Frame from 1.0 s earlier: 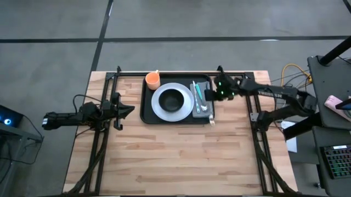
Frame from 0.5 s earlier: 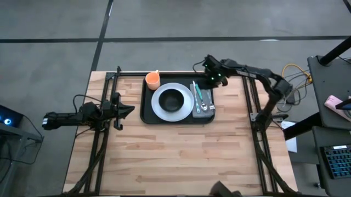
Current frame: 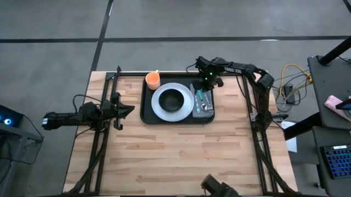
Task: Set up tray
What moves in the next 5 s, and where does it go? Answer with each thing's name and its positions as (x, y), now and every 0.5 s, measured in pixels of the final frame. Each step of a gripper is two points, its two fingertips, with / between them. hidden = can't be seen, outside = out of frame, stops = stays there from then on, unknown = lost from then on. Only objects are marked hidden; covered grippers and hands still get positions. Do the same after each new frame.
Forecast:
robot's right gripper: (203, 92)/(204, 92) (202, 92)/(205, 91) (192, 87)/(195, 84) (196, 111)/(196, 111) (219, 115)/(219, 115) (222, 117)/(222, 117) (222, 114)/(222, 114) stops

